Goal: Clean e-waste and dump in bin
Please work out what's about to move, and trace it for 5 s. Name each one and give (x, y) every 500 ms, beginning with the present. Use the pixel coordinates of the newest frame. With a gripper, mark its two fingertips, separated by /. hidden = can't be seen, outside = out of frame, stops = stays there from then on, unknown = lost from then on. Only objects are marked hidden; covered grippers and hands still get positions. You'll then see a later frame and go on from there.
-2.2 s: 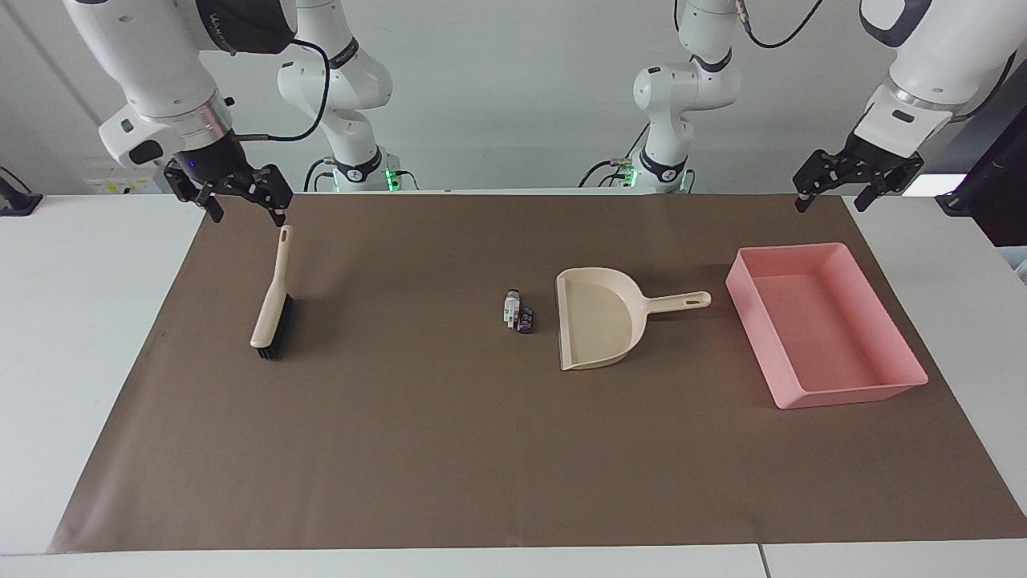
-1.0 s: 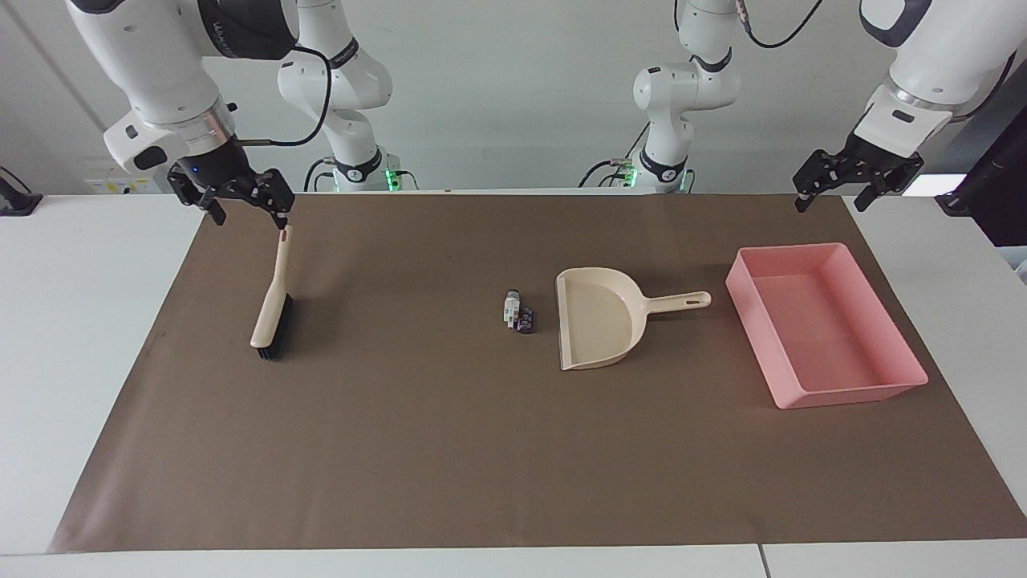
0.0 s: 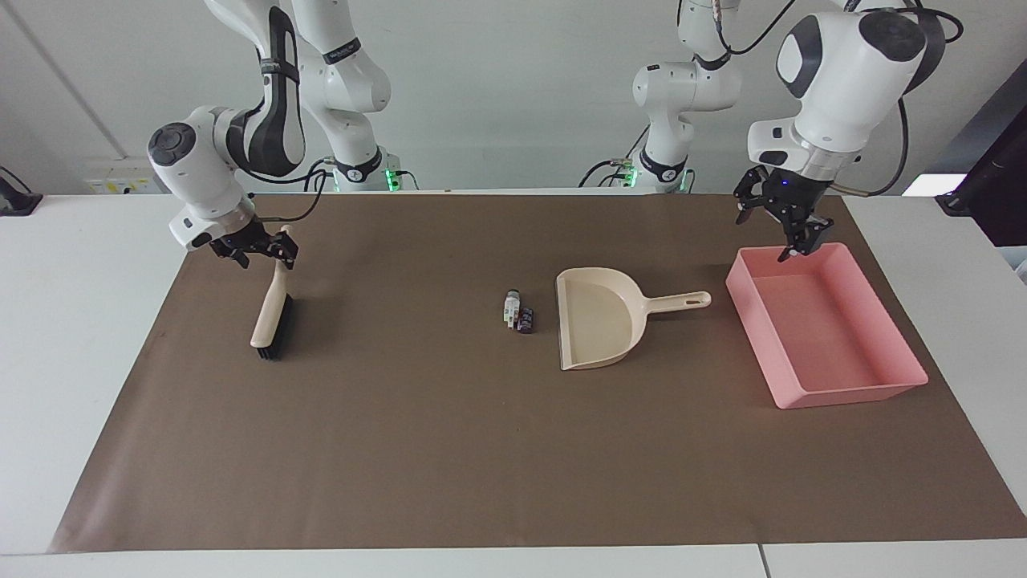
beige hand brush: (273, 302) (273, 302) (273, 302) (272, 302) (270, 301) (322, 294) (419, 281) (467, 284) (519, 288) (563, 283) (508, 275)
white and green electronic part: (512, 308) (512, 308) (512, 308) (512, 308) (512, 308) (512, 308) (512, 308) (512, 308) (542, 303) (598, 298) (605, 296)
small black electronic part: (525, 321) (525, 321) (525, 321) (525, 321) (525, 321) (525, 321) (525, 321) (525, 321) (550, 327) (600, 338) (608, 337)
robot's left gripper: (740, 224)/(776, 259) (684, 257)/(701, 293) (656, 288)/(669, 321) (649, 288)/(663, 317) (651, 298)/(656, 310) (658, 301)/(664, 313) (659, 293)/(665, 306) (638, 294)/(641, 307) (635, 293)/(638, 306) (633, 297)/(636, 309) (648, 299)/(651, 312)
robot's right gripper: (249, 265)/(290, 266) (258, 262)/(297, 265) (264, 264)/(298, 266) (269, 265)/(298, 268) (277, 265)/(289, 266) (319, 251)/(332, 250) (405, 242)/(417, 240) (442, 251)/(453, 248) (507, 251)/(517, 250) (554, 248)/(564, 245) (511, 226)/(523, 224)

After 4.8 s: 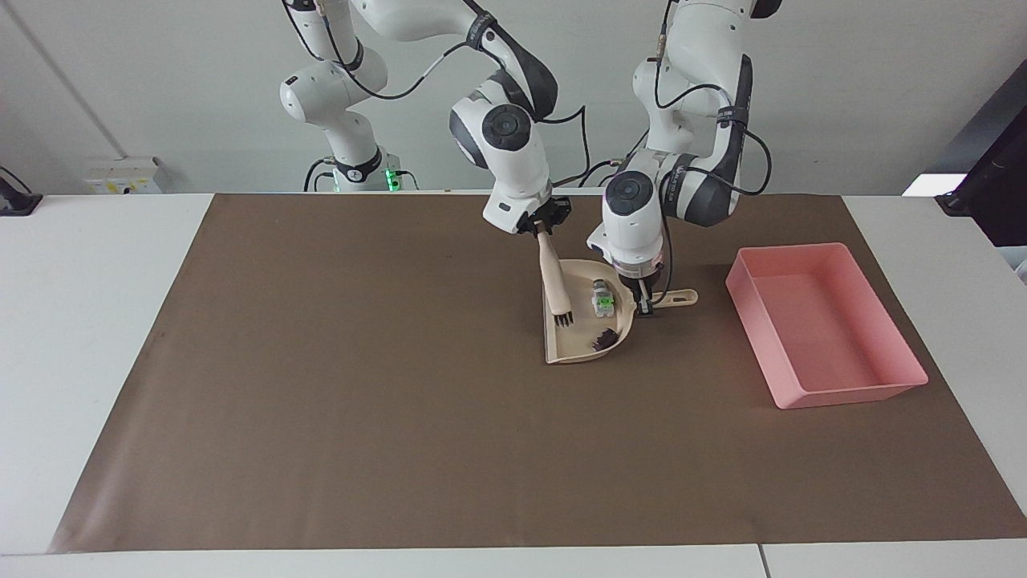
beige hand brush: (554, 276) (418, 274) (309, 293) (265, 310) stops
beige dustpan: (597, 308) (606, 302) (686, 293) (788, 287) (857, 286) (884, 288) (891, 286) (893, 279) (898, 272) (827, 268) (724, 272)
white and green electronic part: (602, 299) (611, 291) (691, 282) (790, 275) (859, 271) (883, 272) (881, 271) (858, 275) (778, 337) stops
small black electronic part: (605, 339) (614, 334) (701, 325) (816, 317) (886, 311) (845, 291) hidden hidden hidden hidden hidden
robot's left gripper: (641, 300)/(644, 313) (651, 296)/(653, 310) (730, 281)/(736, 295) (846, 268)/(857, 281) (924, 255)/(937, 268) (949, 259)/(959, 273) (956, 257)/(965, 271) (958, 244)/(967, 259) (978, 224)/(989, 239) (922, 230)/(930, 245) (780, 255)/(784, 270)
robot's right gripper: (538, 236)/(549, 233) (421, 220)/(434, 221) (305, 250)/(318, 251) (264, 273)/(276, 273) (268, 275)/(279, 275) (267, 274)/(283, 274) (236, 267)/(285, 265) (190, 227)/(248, 230) (179, 201)/(236, 211) (193, 207)/(251, 216) (190, 207)/(248, 216)

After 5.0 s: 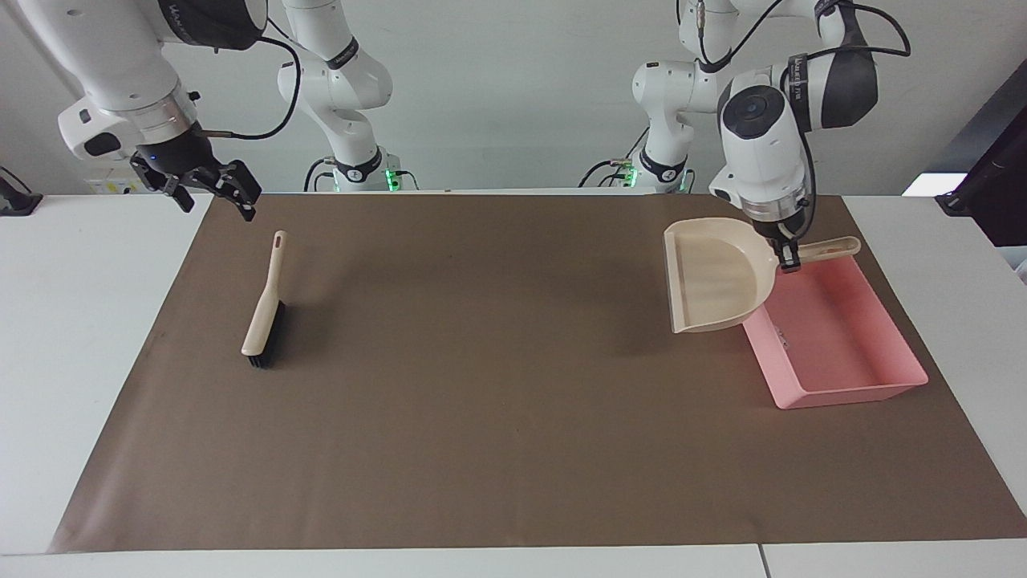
beige dustpan: (730, 271) (626, 285) (582, 298) (570, 300) stops
robot's left gripper: (788, 254)/(792, 269) (671, 270)/(673, 283) (627, 286)/(628, 299) (611, 289)/(612, 302) (613, 275)/(618, 308) (663, 260)/(706, 271) (737, 268)/(784, 264) (795, 233)/(845, 227) (818, 209)/(870, 206) stops

